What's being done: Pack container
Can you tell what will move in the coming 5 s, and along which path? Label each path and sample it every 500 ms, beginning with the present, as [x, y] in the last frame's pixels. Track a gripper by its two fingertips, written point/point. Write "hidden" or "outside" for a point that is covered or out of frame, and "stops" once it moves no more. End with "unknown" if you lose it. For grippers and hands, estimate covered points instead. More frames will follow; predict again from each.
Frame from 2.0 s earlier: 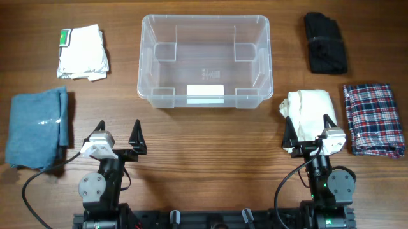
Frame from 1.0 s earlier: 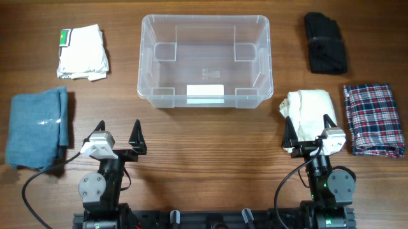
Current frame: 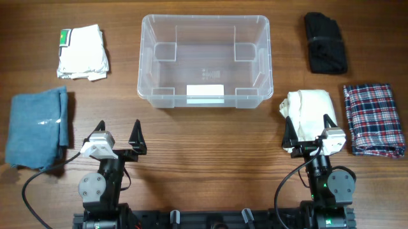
cream folded cloth: [310, 122] [310, 122] [310, 122] [310, 122] [310, 122] [310, 122] [309, 121] [302, 121] [312, 105] [300, 68] [223, 36]
robot's right gripper: [290, 117]/[324, 115] [299, 111]/[338, 107] [327, 79]/[373, 75] [319, 93]/[351, 95] [314, 107]/[344, 111] [311, 111]/[340, 116] [309, 114]/[338, 118] [307, 111]/[319, 114] [318, 111]/[320, 112] [356, 39]/[358, 41] [241, 27]/[244, 29]

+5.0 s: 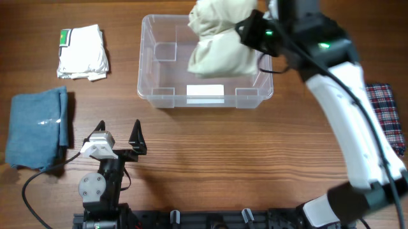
cream folded cloth: [223, 36] [207, 47] [191, 59] [182, 66] [184, 66] [183, 66] [179, 66] stops
robot's right gripper: [241, 27]/[244, 29] [198, 48]/[202, 50] [187, 56]/[191, 58] [187, 51]/[200, 55] [213, 47]/[222, 48] [214, 61]/[215, 61] [203, 60]/[204, 60] [199, 59]/[200, 59] [211, 48]/[218, 48] [319, 23]/[362, 20] [308, 26]/[342, 15]

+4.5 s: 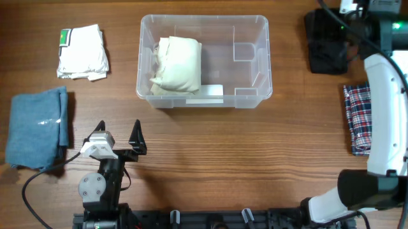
black rolled garment: [326, 43] [326, 43] [326, 43] [327, 43] [333, 41] [317, 36] [255, 46] [221, 59] [219, 63] stops
robot's right gripper: [319, 23]/[362, 20] [308, 26]/[342, 15] [301, 50]/[328, 37] [312, 53]/[340, 42] [326, 48]/[333, 46] [338, 14]/[348, 14] [235, 44]/[243, 43] [217, 63]/[224, 62] [214, 63]/[226, 62] [210, 63]/[228, 60] [218, 61]/[220, 60]

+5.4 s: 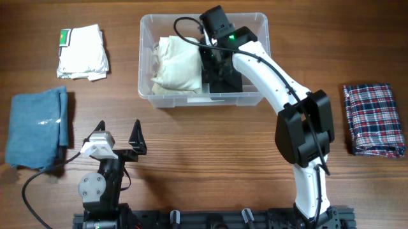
robot's right gripper: [212, 58]/[215, 57] [243, 53]/[244, 53] [238, 70]/[239, 70] [233, 69]/[234, 69] [211, 68]/[214, 67] [208, 70]/[215, 68] [299, 47]/[334, 46] [346, 82]/[381, 84] [345, 112]/[379, 111] [346, 120]/[379, 115] [352, 118]/[370, 116]

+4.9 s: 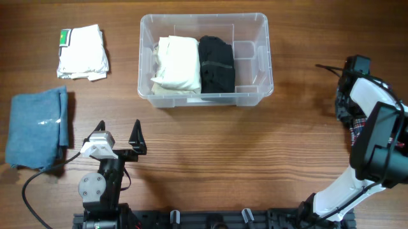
plaid folded cloth: [375, 120] [371, 118] [316, 67] [261, 38] [240, 52] [239, 63] [239, 63] [238, 63] [235, 62] [236, 65] [235, 66]
robot's right gripper: [351, 118]/[374, 116] [359, 113]/[362, 113] [357, 33]/[361, 34] [249, 18]/[252, 18] [235, 41]/[238, 41] [237, 56]/[240, 56] [226, 48]/[247, 48] [226, 42]/[228, 42] [221, 58]/[223, 58] [232, 69]/[235, 69] [225, 88]/[229, 88]

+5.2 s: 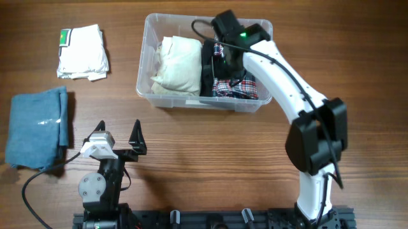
robot's left gripper: [104, 122]/[137, 121] [104, 122]/[137, 121] [104, 122]/[137, 121] [104, 122]/[137, 121] [102, 122]/[134, 120] [96, 113]/[133, 114] [53, 106]/[95, 93] [41, 92]/[75, 88] [25, 117]/[61, 111] [32, 119]/[66, 117] [38, 114]/[72, 115]
robot's right gripper: [224, 72]/[228, 71] [218, 61]/[224, 61] [230, 34]/[253, 37] [340, 29]/[373, 48] [338, 30]/[368, 50] stops

